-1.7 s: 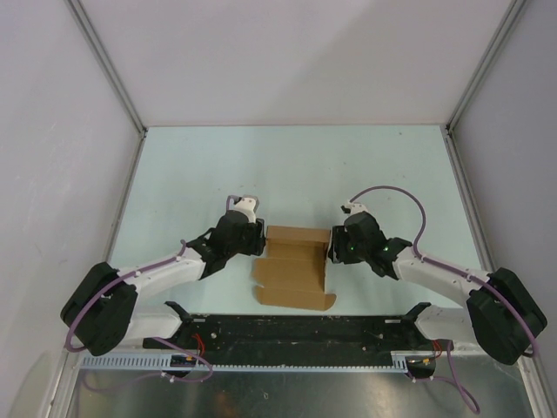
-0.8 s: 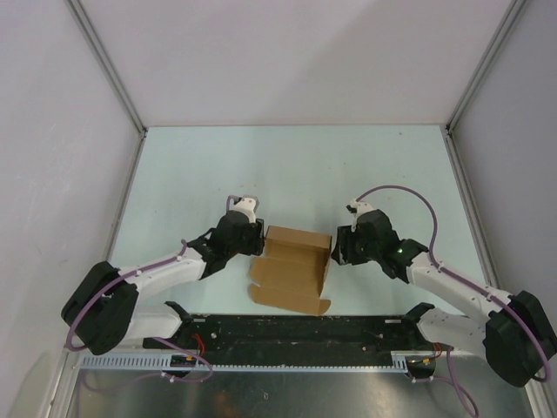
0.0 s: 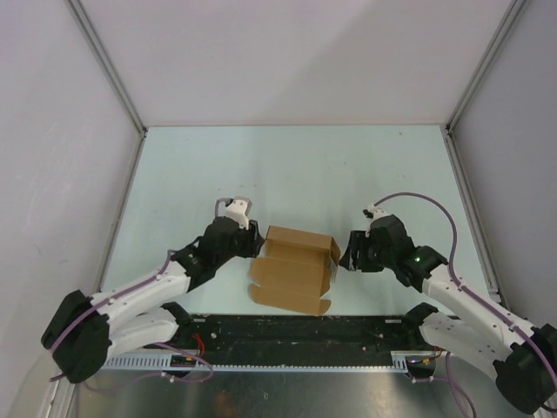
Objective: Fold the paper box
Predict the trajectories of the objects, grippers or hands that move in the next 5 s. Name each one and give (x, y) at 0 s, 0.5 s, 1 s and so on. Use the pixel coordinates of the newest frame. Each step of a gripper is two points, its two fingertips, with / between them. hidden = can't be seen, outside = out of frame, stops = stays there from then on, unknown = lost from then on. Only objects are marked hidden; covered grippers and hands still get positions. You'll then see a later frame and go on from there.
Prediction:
robot's left gripper: (251, 237)/(263, 240) (274, 269)/(285, 278) (280, 282)/(292, 291) (283, 283)/(294, 292) stops
robot's right gripper: (341, 263)/(355, 263) (344, 260)/(358, 262) (346, 260)/(360, 262) (341, 270)/(353, 271) (325, 279)/(325, 279) (327, 283)/(327, 283) (338, 284)/(338, 284) (337, 282)/(337, 282) (340, 264)/(341, 264) (351, 262)/(359, 264) (349, 260)/(357, 262)

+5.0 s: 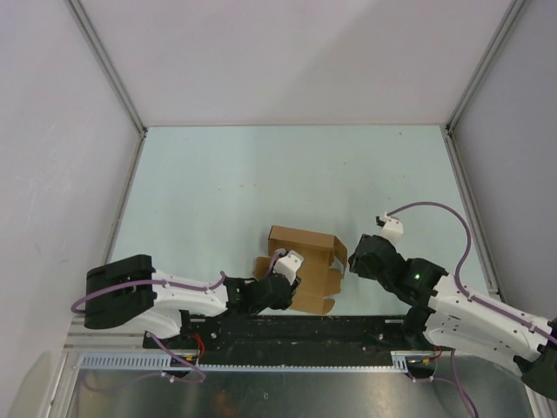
brown cardboard box: (299, 269) (299, 269) (299, 269) (299, 269) (300, 269) (301, 268) (301, 263) (300, 258) (297, 252) (295, 246) (297, 246)
robot's left gripper: (285, 283)/(295, 291) (285, 283)/(295, 291) (285, 284)/(295, 291) (285, 284)/(295, 291) (286, 279)/(296, 287) (313, 279)/(313, 279) (334, 286)/(334, 286) (333, 287)/(333, 287) (328, 282)/(328, 282) (321, 277)/(321, 277) (313, 282)/(313, 282)
robot's right gripper: (350, 259)/(359, 261) (344, 260)/(353, 262) (344, 261)/(356, 263) (346, 268)/(354, 269) (349, 268)/(351, 268) (349, 267)/(350, 268) stops

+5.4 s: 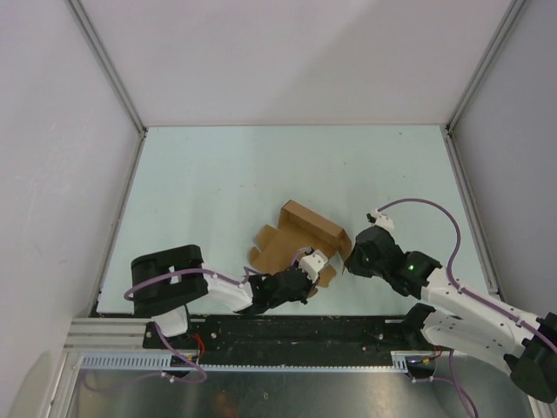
robot's right gripper: (346, 263)/(347, 263) (337, 261)/(338, 262) (327, 260)/(328, 260) (320, 257)/(321, 257) (313, 254)/(318, 255) (314, 250)/(319, 251) (326, 237)/(334, 238) (354, 241)/(367, 245) (362, 250)/(367, 252) (349, 248)/(353, 249) (342, 249)/(345, 250)

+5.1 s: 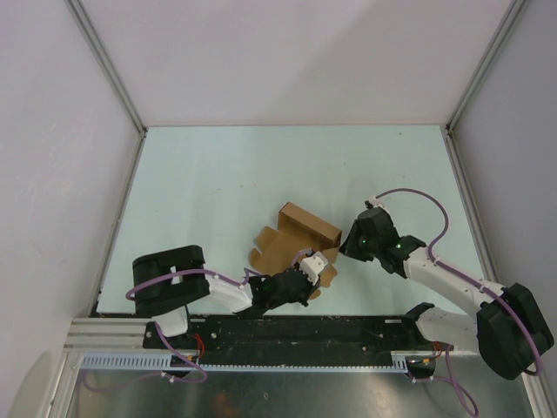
robot's left gripper: (320, 283)/(320, 283) (320, 283)/(320, 283) (320, 283)/(320, 283) (316, 273)/(316, 273) (260, 219)/(267, 221) (271, 218)/(276, 222) (277, 224)/(282, 229) (282, 222)/(286, 226) (286, 215)/(288, 217) stops

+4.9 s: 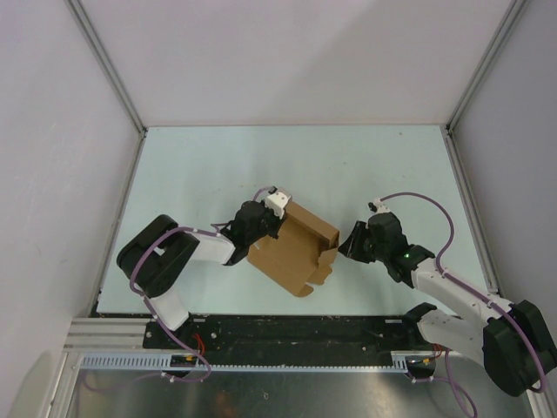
robot's left gripper: (286, 215)/(286, 215) (286, 218)/(286, 218) (279, 222)/(279, 222) (275, 219)/(282, 222) (271, 220)/(278, 224) (272, 209)/(280, 213) (277, 212)/(279, 214) (280, 214)/(280, 214) (273, 221)/(273, 221) (273, 225)/(273, 225) (273, 226)/(273, 226)
robot's right gripper: (340, 249)/(345, 250) (339, 249)/(345, 250) (340, 252)/(345, 253) (339, 253)/(345, 254) (339, 253)/(345, 254) (339, 253)/(345, 254) (339, 253)/(345, 254) (339, 253)/(345, 254) (337, 252)/(344, 253) (325, 256)/(333, 255) (318, 257)/(331, 254)

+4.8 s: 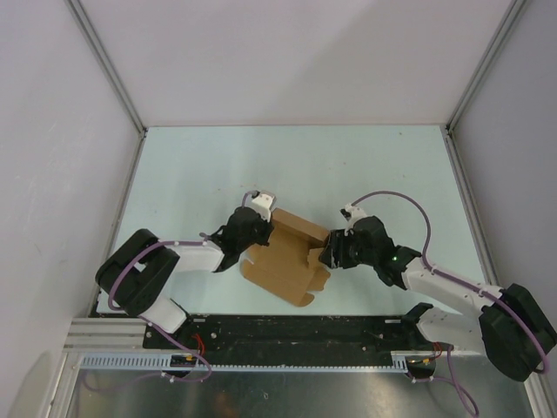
brown cardboard box: (288, 256) (291, 258) (293, 260) (295, 262) (298, 264) (302, 267) (305, 270) (305, 271) (304, 273) (299, 274) (295, 272)
robot's left gripper: (273, 226)/(273, 226) (274, 228)/(274, 228) (272, 232)/(272, 232) (272, 236)/(272, 236) (271, 241)/(271, 241) (271, 245)/(277, 248) (266, 245)/(279, 252) (262, 245)/(275, 252) (256, 206)/(273, 212) (255, 216)/(268, 221) (269, 226)/(279, 232)
robot's right gripper: (320, 258)/(332, 256) (316, 254)/(330, 250) (317, 251)/(331, 247) (319, 247)/(333, 243) (324, 243)/(332, 241) (329, 241)/(332, 240) (328, 240)/(331, 240) (327, 239)/(330, 239) (323, 238)/(325, 238) (310, 237)/(311, 236) (302, 232)/(303, 231)

